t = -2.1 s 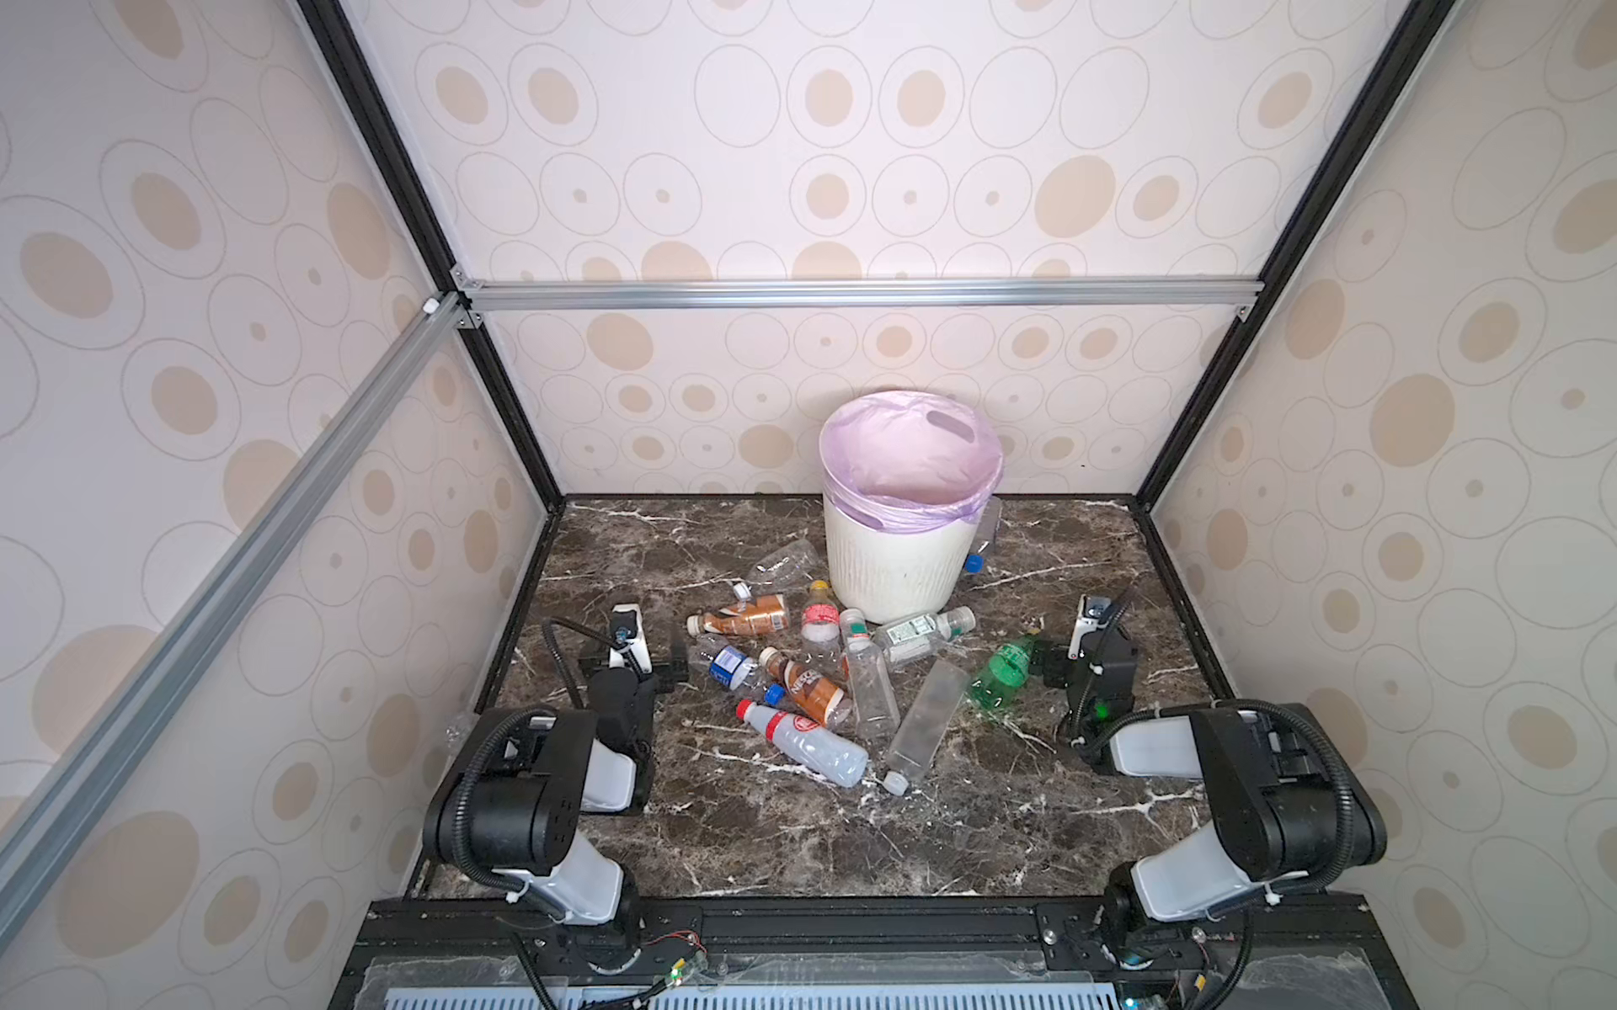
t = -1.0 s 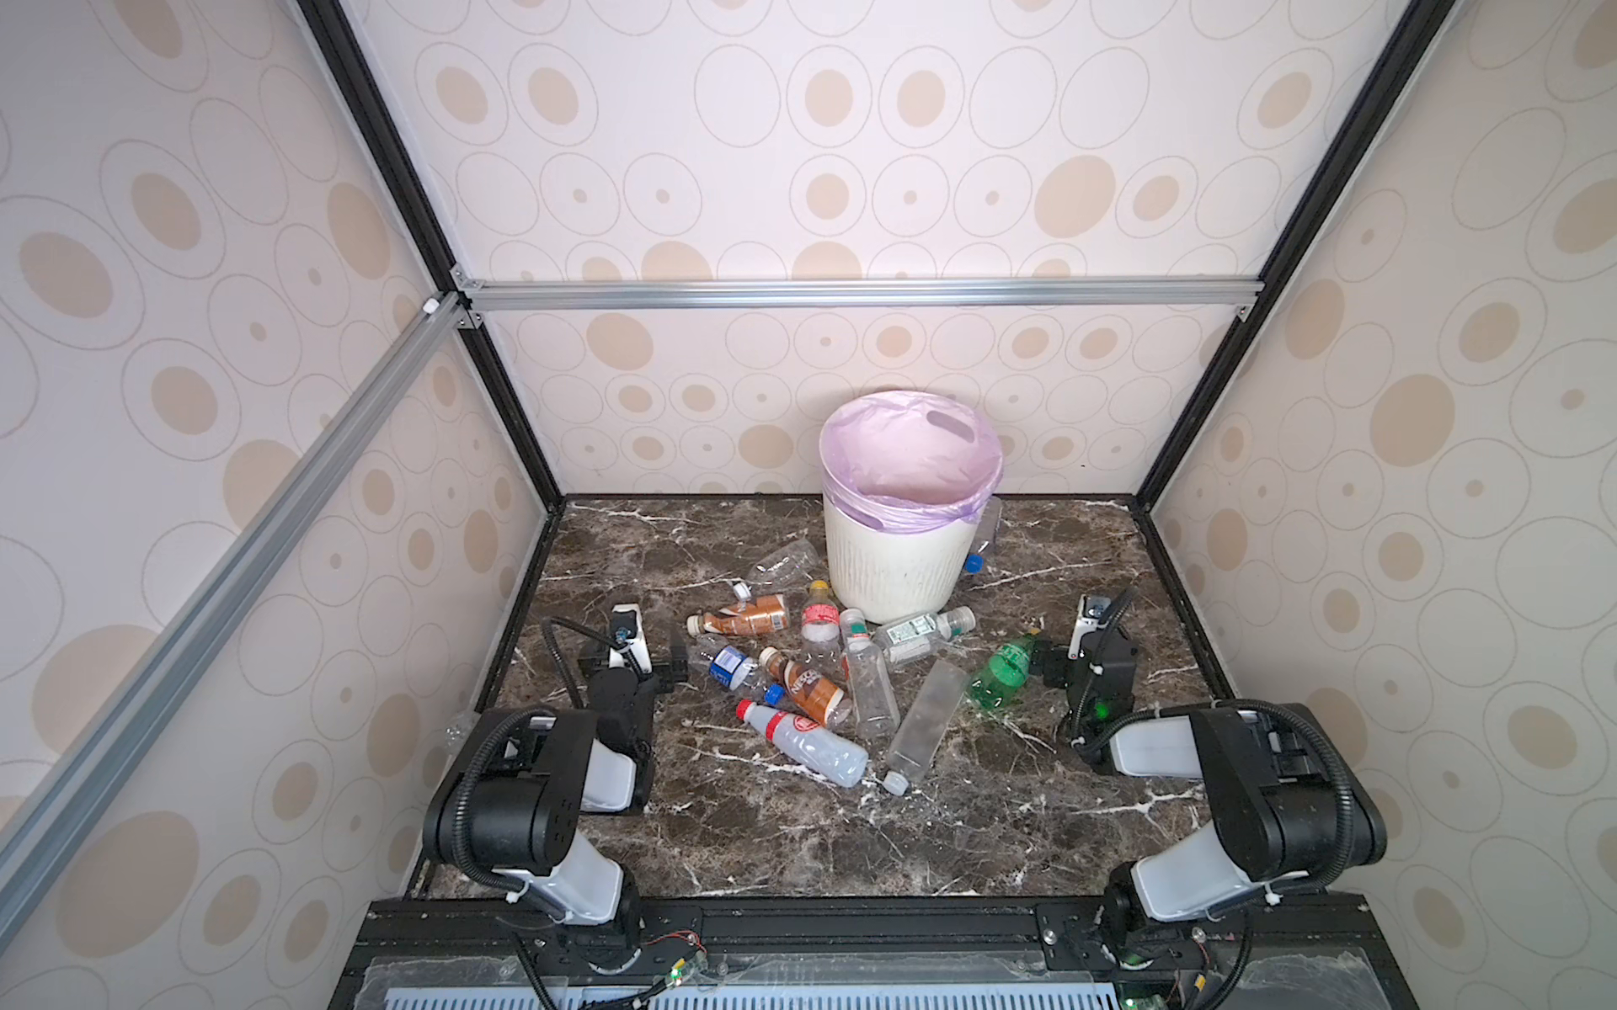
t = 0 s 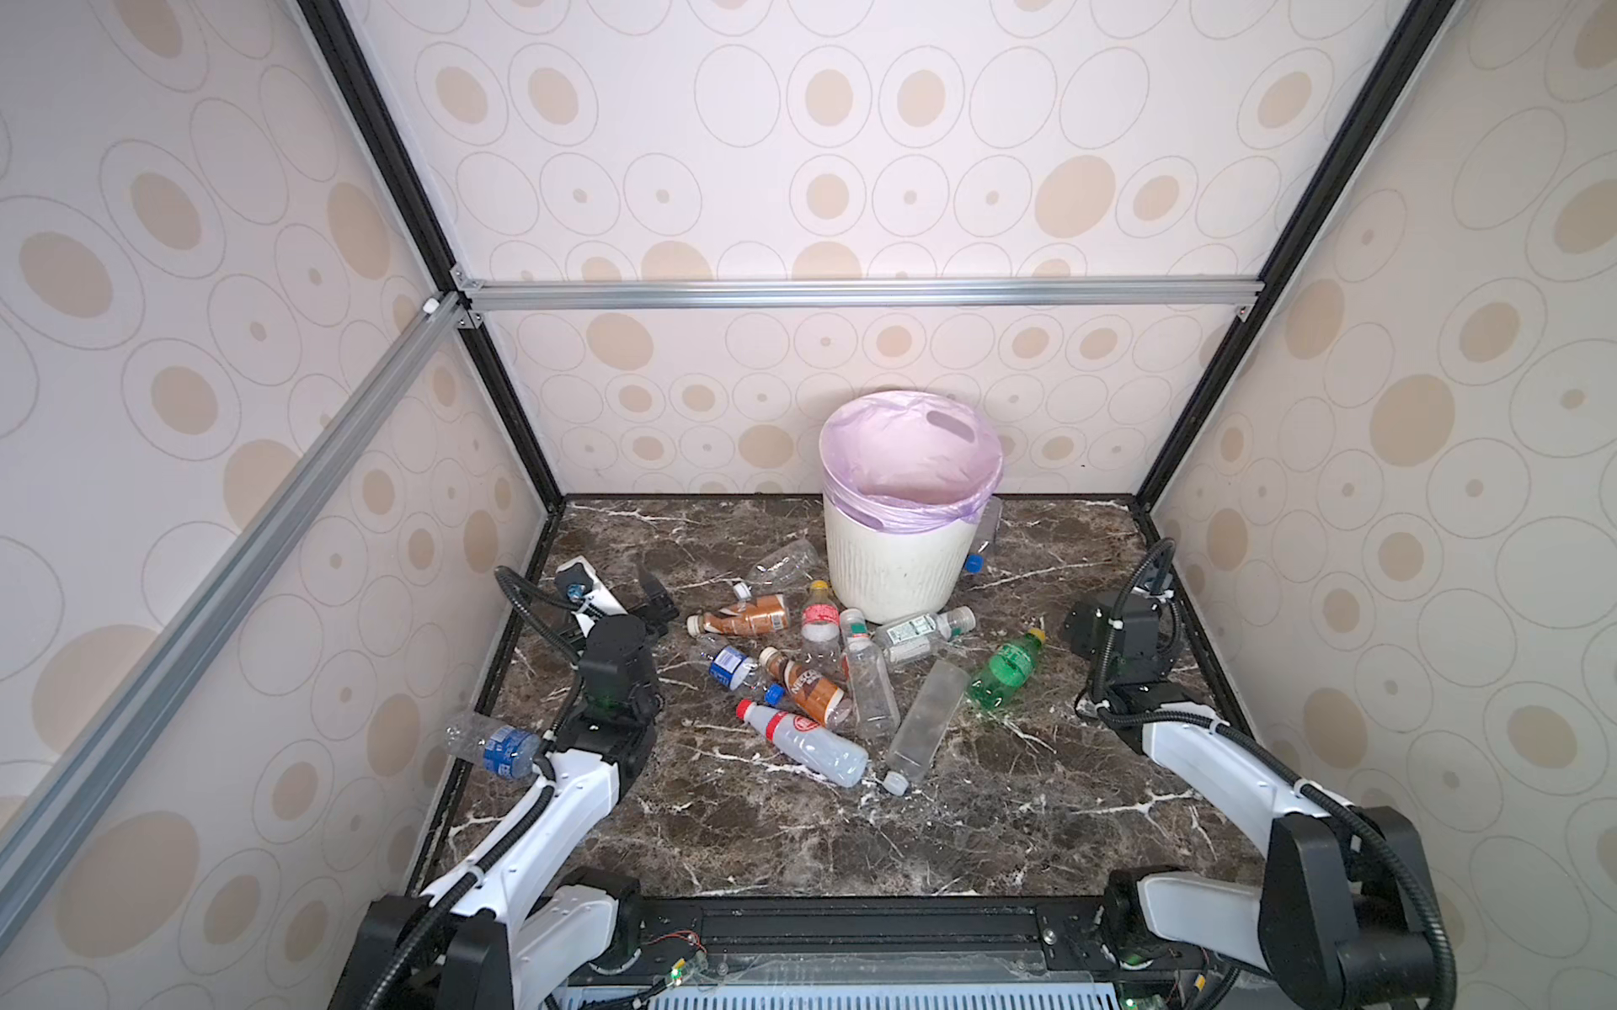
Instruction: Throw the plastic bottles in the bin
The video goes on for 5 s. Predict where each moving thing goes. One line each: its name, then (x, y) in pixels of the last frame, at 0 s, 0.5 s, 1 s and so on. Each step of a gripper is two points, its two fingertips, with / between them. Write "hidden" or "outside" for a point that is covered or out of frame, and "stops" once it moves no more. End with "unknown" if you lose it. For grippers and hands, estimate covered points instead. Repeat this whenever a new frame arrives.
clear water bottle with blue label: (503, 747) (503, 747) (503, 747) (503, 747) (503, 747) (503, 747) hidden hidden hidden hidden (697, 516)
robot's left gripper: (574, 599)/(640, 566) (565, 650)/(623, 602) (536, 737)/(570, 666) (488, 786)/(516, 709) (484, 785)/(516, 715) (482, 781)/(510, 711) (489, 783)/(519, 718) (498, 773)/(524, 721) (507, 760)/(527, 721) (568, 659)/(595, 629) (700, 535)/(734, 522)
robot's right gripper: (1086, 607)/(1152, 636) (1011, 604)/(1078, 617) (957, 617)/(1023, 615) stops

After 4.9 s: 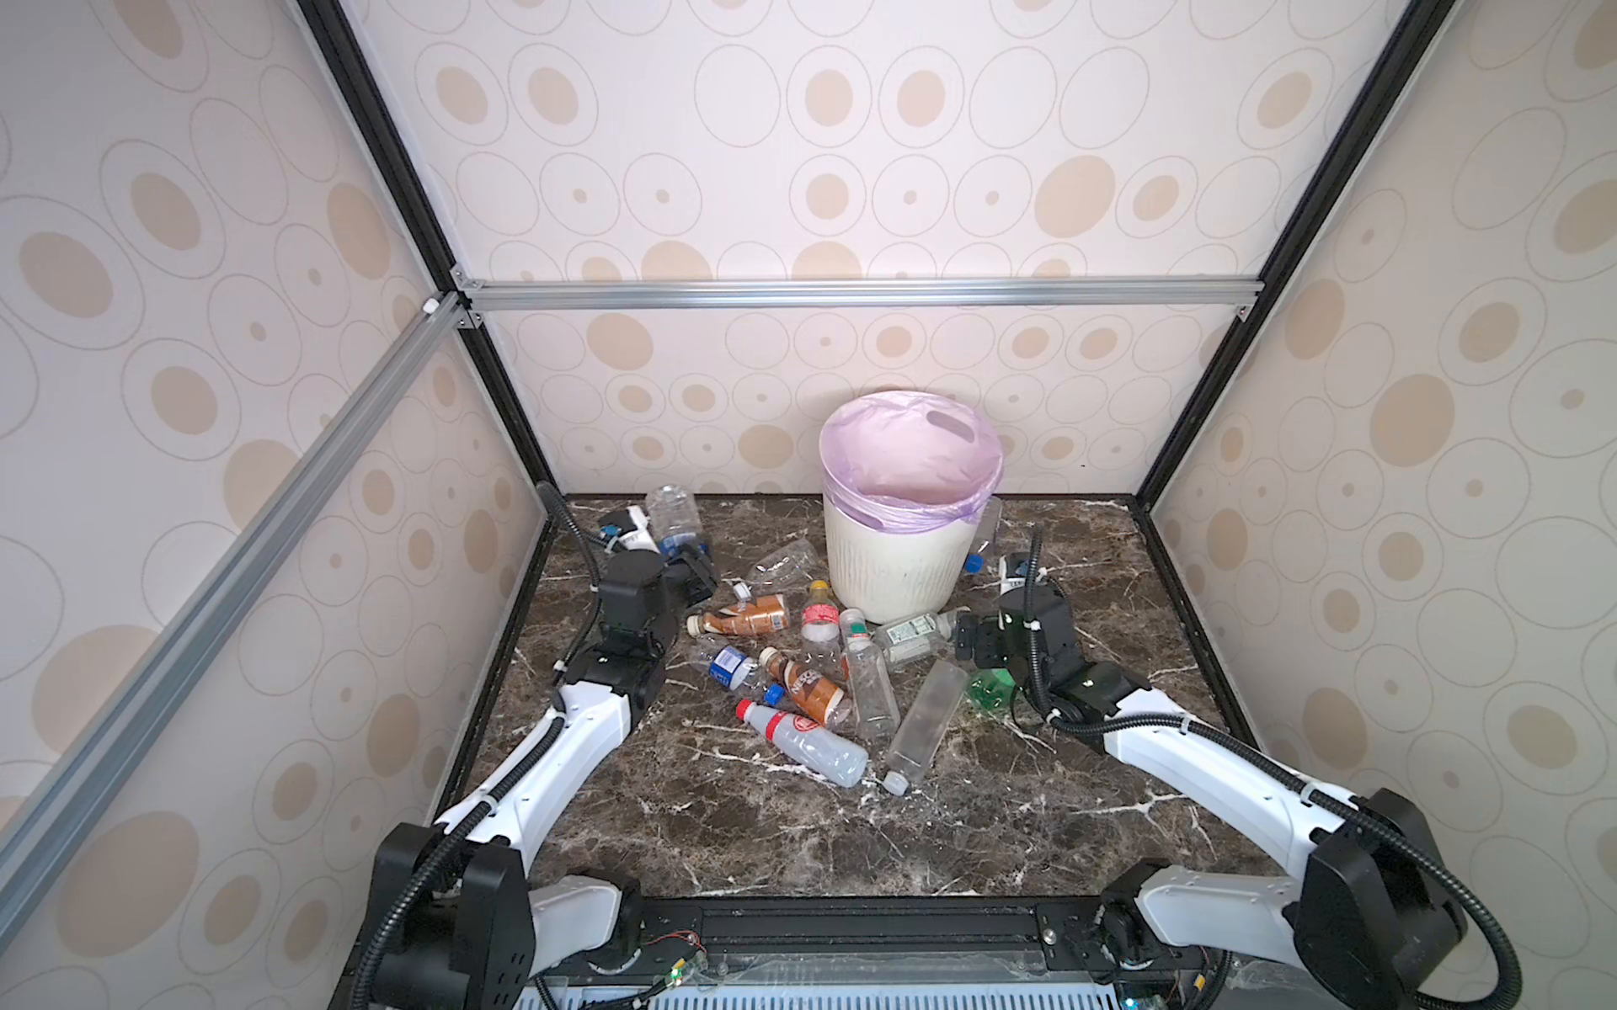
clear water bottle with blue label: (677, 533) (776, 449) (831, 391) (871, 298) (882, 230) hidden hidden hidden hidden hidden hidden
robot's left gripper: (674, 554)/(708, 538) (766, 465)/(804, 460) (825, 401)/(864, 405) (861, 317)/(905, 333) (892, 288)/(940, 300) (888, 358)/(951, 367) (874, 319)/(944, 334) (769, 400)/(837, 405) (718, 526)/(781, 522) (732, 607)/(786, 599) (765, 618)/(815, 616)
robot's right gripper: (961, 615)/(1028, 612) (926, 594)/(993, 576) (912, 565)/(978, 529) (955, 545)/(1029, 518) (967, 538)/(1043, 517) (973, 540)/(1051, 519) (969, 543)/(1045, 524) (977, 544)/(1054, 534) (1021, 622)/(1091, 635) (999, 650)/(1056, 675) (987, 659)/(1037, 687)

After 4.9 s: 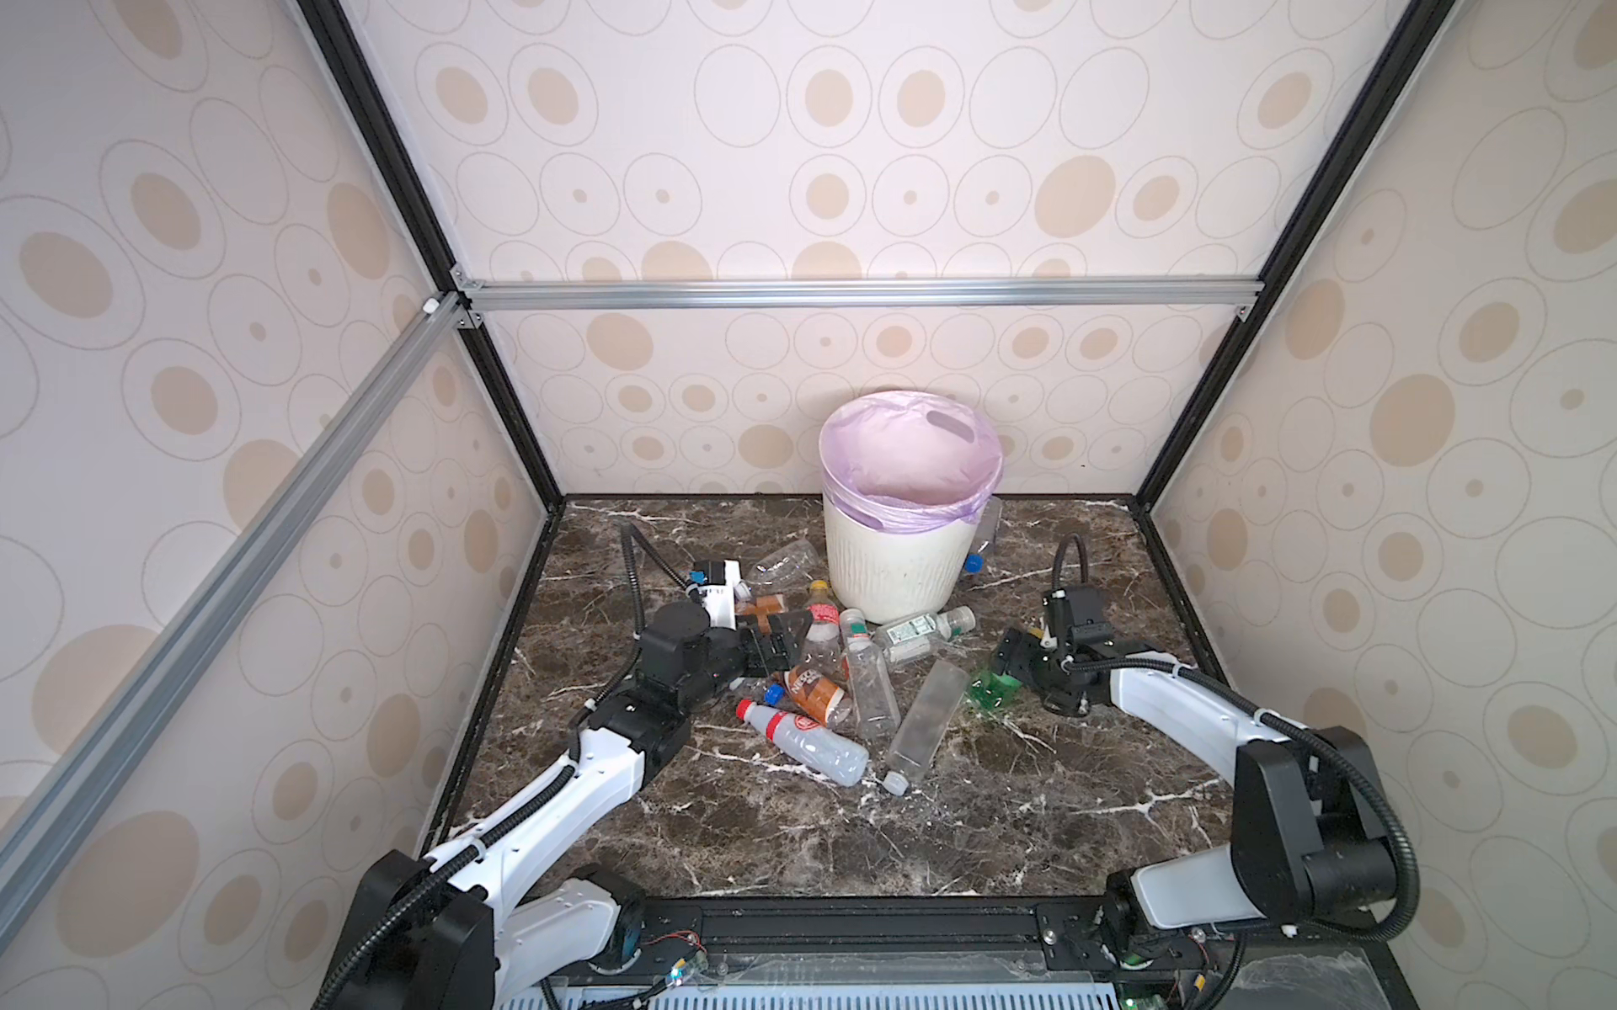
green bottle with yellow cap: (1006, 669) (1006, 669) (1021, 640) (1050, 497) (1085, 361) (1041, 320) (884, 490) hidden hidden hidden hidden
robot's left gripper: (760, 620)/(811, 617) (773, 627)/(821, 624) (774, 623)/(823, 620) (790, 577)/(841, 579) (793, 525)/(849, 531) (786, 526)/(845, 532) (781, 529)/(840, 536) (777, 532)/(838, 539) (758, 555)/(821, 554) (725, 572)/(783, 561) (763, 575)/(813, 567)
robot's right gripper: (991, 659)/(1042, 687) (982, 663)/(1026, 688) (1001, 651)/(1031, 667) (1042, 493)/(1073, 504) (1035, 365)/(1070, 368) (1059, 273)/(1094, 277) (915, 378)/(977, 383) (942, 343)/(1011, 348) (959, 417)/(1030, 415) (1024, 508)/(1090, 521) (1014, 542)/(1070, 563)

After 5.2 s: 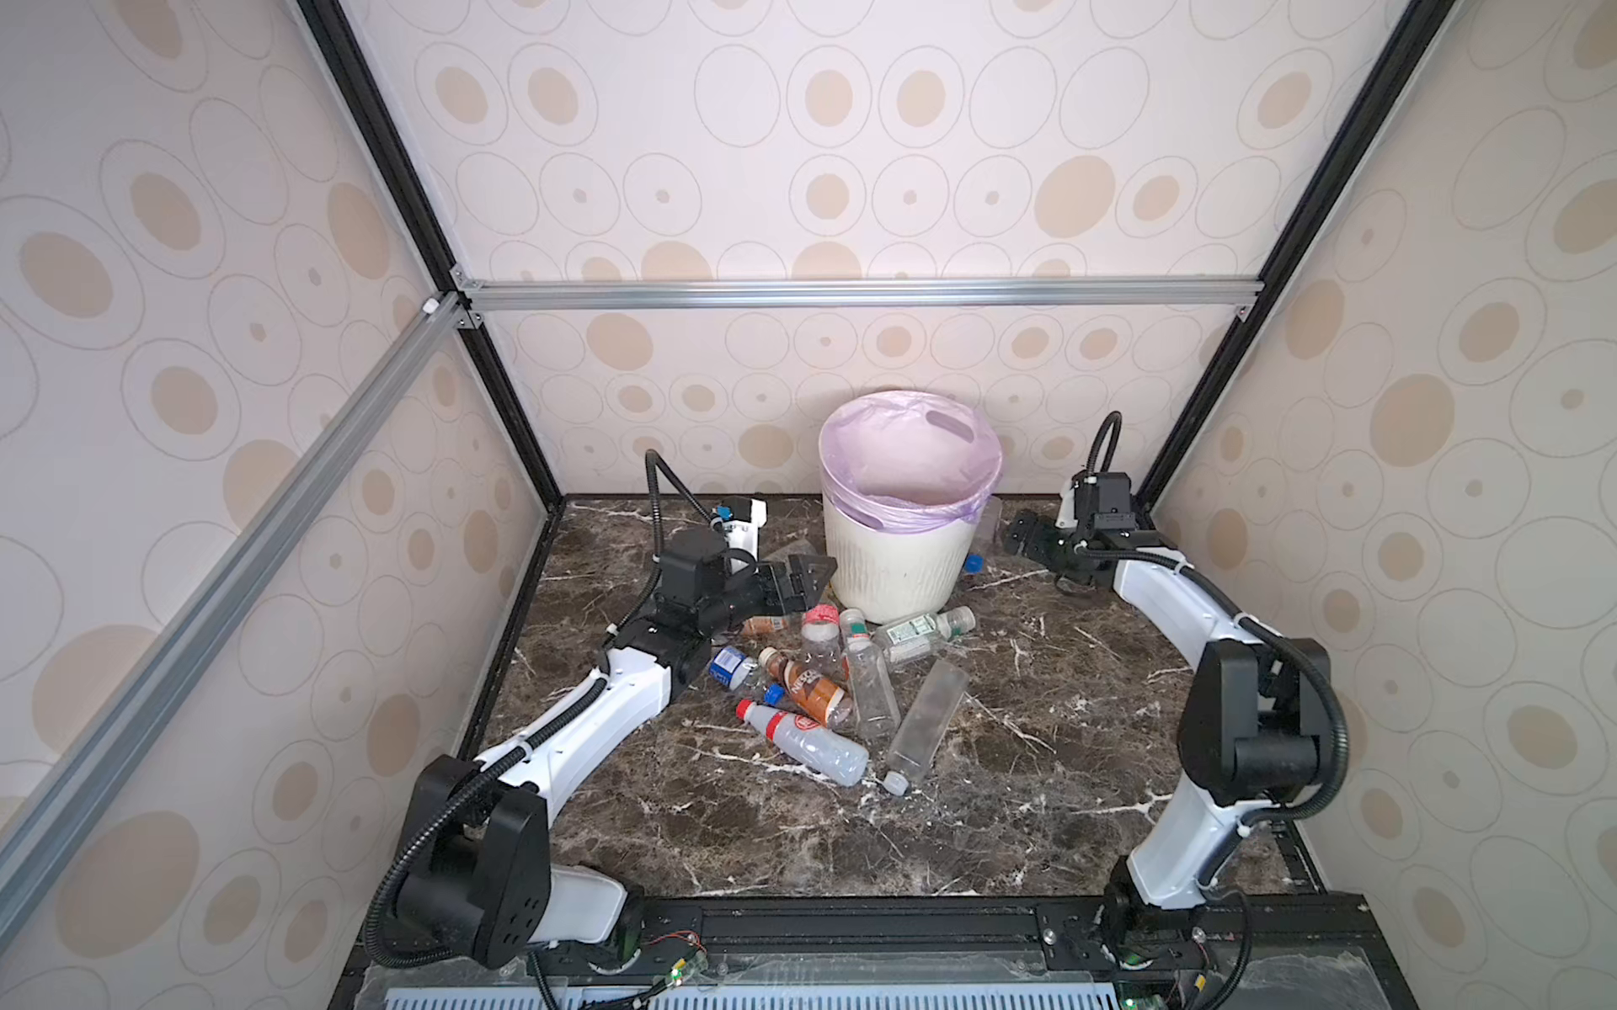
square clear bottle with blue cap: (980, 533) (980, 533) (980, 533) (981, 533) (988, 535) (999, 551) (1018, 578) (1050, 538) (1109, 428) (1170, 300) (1031, 355)
robot's left gripper: (789, 568)/(836, 565) (846, 574)/(895, 586) (914, 614)/(972, 650) (941, 626)/(999, 671) (943, 631)/(1000, 678) (940, 632)/(997, 678) (930, 638)/(989, 681) (924, 631)/(986, 672) (908, 594)/(975, 633) (870, 541)/(945, 577) (859, 541)/(934, 575)
robot's right gripper: (1003, 534)/(1054, 557) (983, 516)/(1027, 539) (973, 517)/(1016, 541) (961, 522)/(1001, 542) (967, 530)/(992, 543) (980, 549)/(1002, 561) (994, 589)/(1016, 601) (1028, 538)/(1053, 549) (1087, 423)/(1114, 435) (1140, 302)/(1170, 313) (944, 330)/(994, 343)

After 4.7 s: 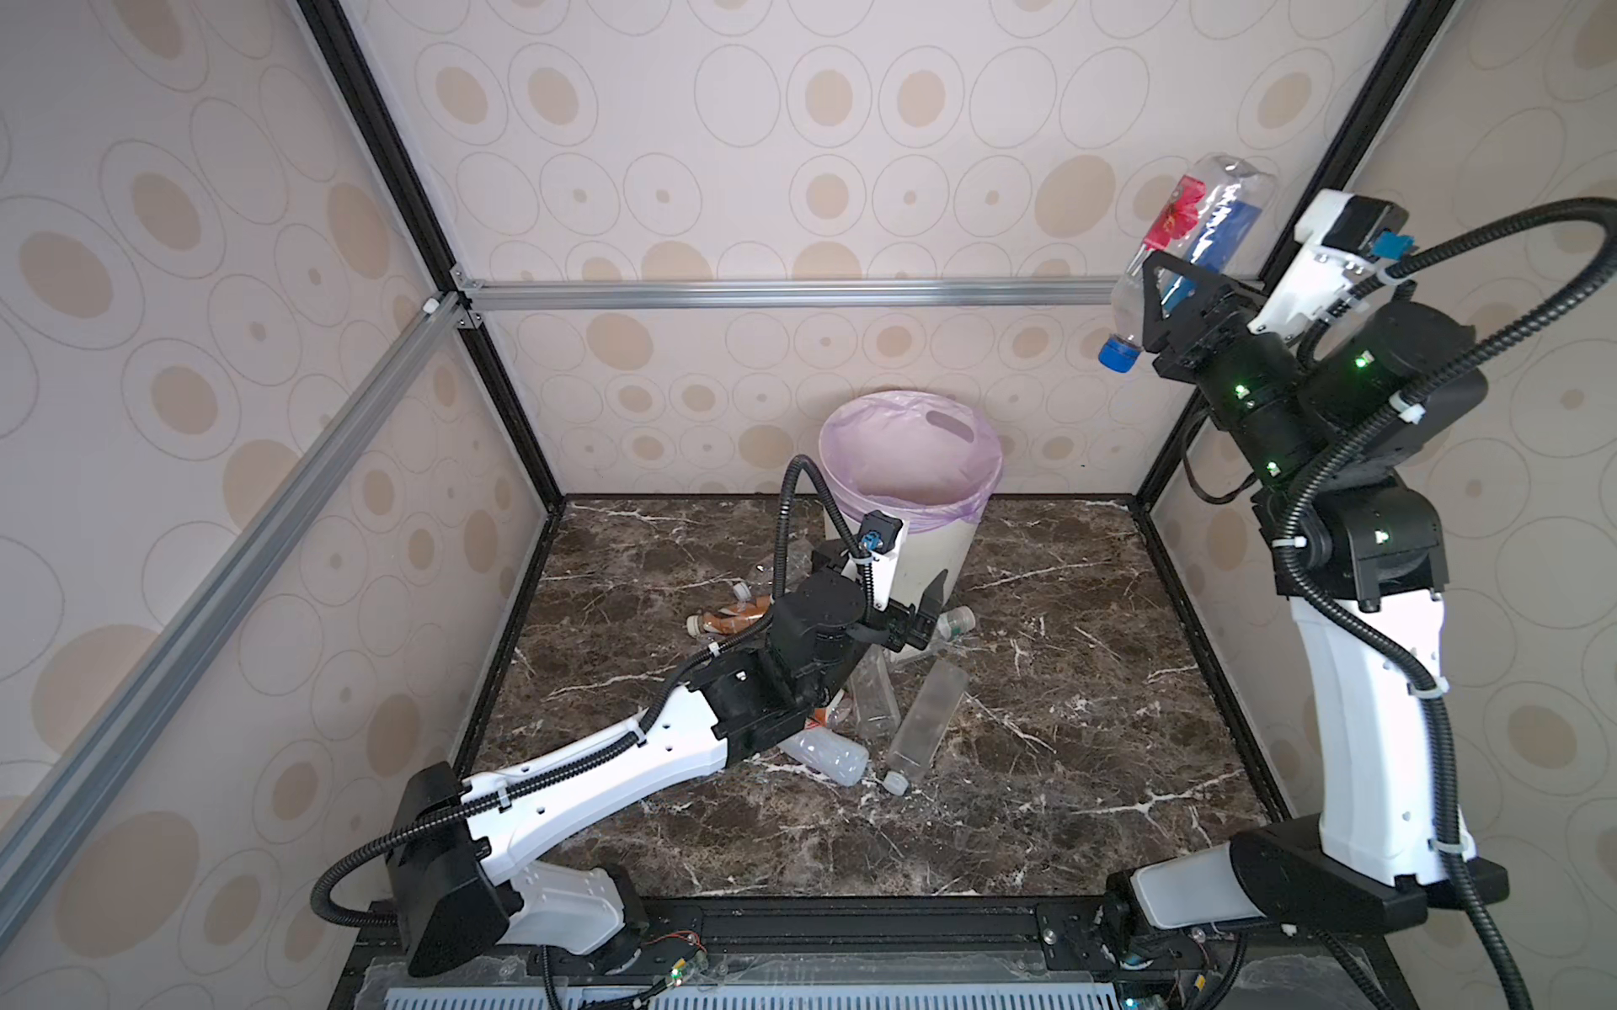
square clear bottle with blue cap: (1190, 255) (925, 421) hidden hidden hidden hidden hidden hidden hidden hidden hidden
robot's left gripper: (865, 537)/(941, 572) (851, 547)/(925, 580) (842, 551)/(915, 583) (788, 562)/(857, 579) (708, 584)/(775, 581) (698, 615)/(757, 605) (719, 562)/(775, 553) (754, 561)/(806, 574) stops
robot's right gripper: (1141, 263)/(1170, 273) (901, 393)/(959, 404) (970, 335)/(1040, 345) (996, 461)/(1067, 468) (999, 561)/(1066, 565) (972, 596)/(1031, 601) stops

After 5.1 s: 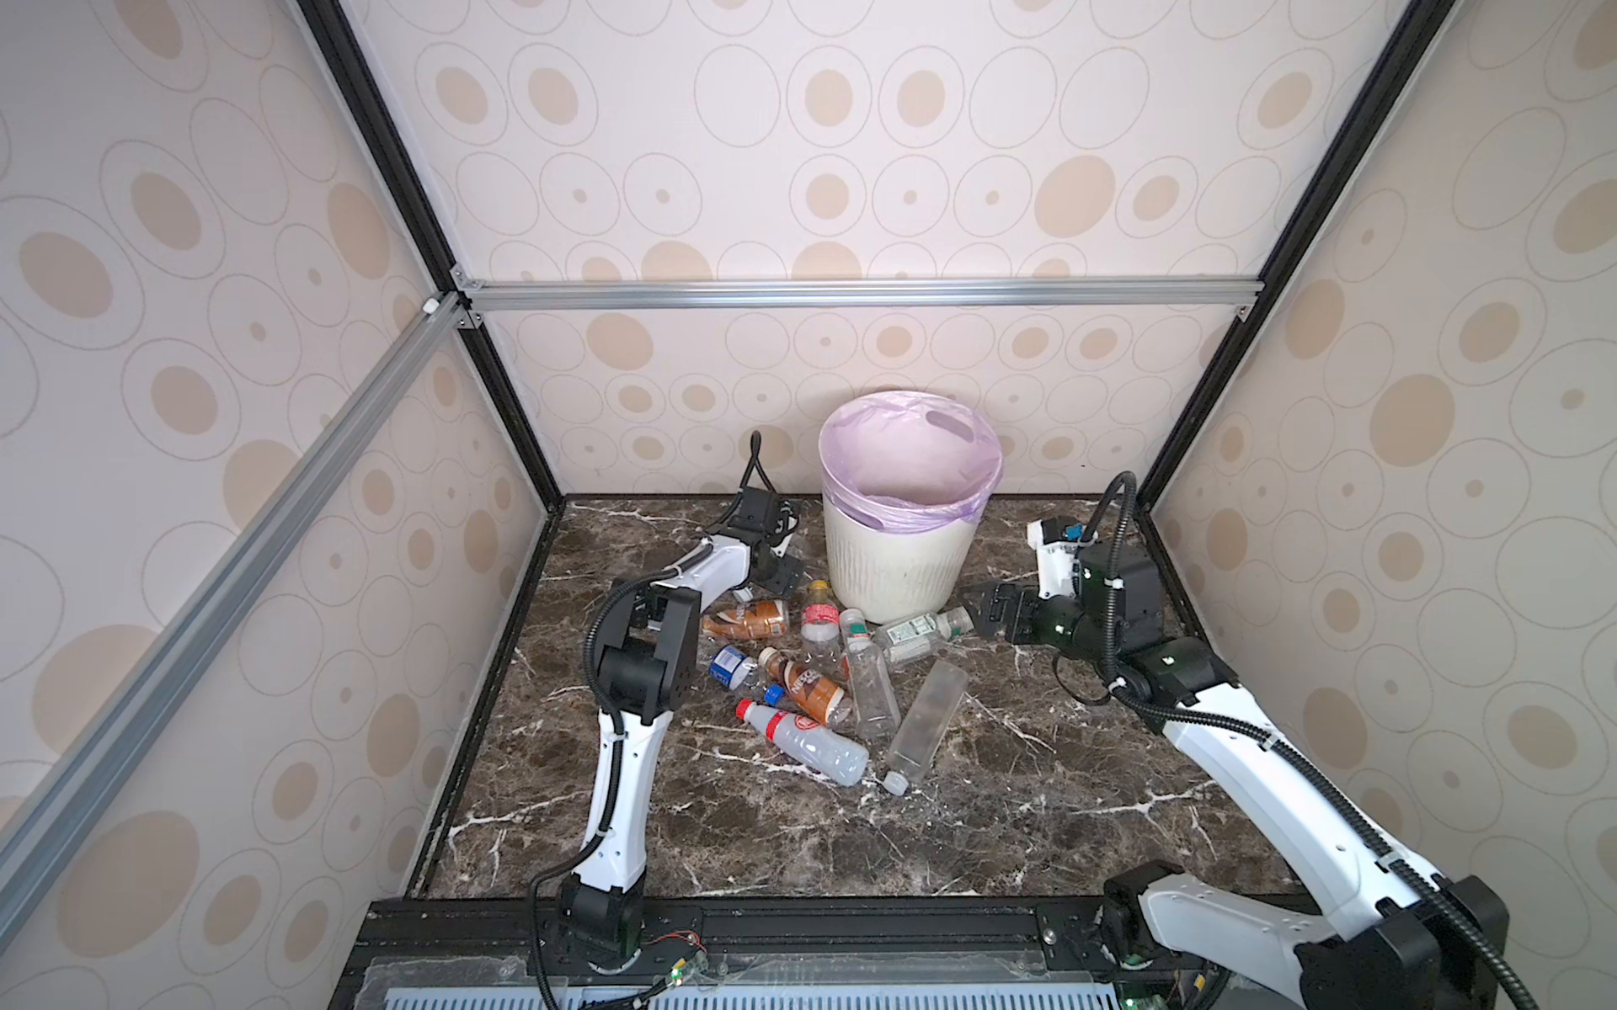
small clear bottle with white cap: (768, 566) (765, 557) (751, 533) (735, 464) (782, 366) (852, 285) hidden hidden hidden hidden hidden
robot's left gripper: (757, 562)/(795, 580) (758, 563)/(785, 575) (740, 549)/(768, 556) (718, 472)/(750, 472) (784, 382)/(821, 386) (819, 257)/(867, 272) (878, 353)/(941, 365) (892, 344)/(962, 359) (821, 406)/(889, 416) (732, 498)/(793, 492) (737, 586)/(788, 576)
robot's right gripper: (960, 592)/(1014, 593) (939, 601)/(990, 595) (935, 603)/(985, 596) (934, 604)/(984, 596) (944, 599)/(996, 589) (947, 596)/(1000, 588) (948, 596)/(1002, 588) (947, 596)/(1001, 589) (949, 603)/(1007, 597) (965, 640)/(1026, 637) (944, 695)/(1002, 694)

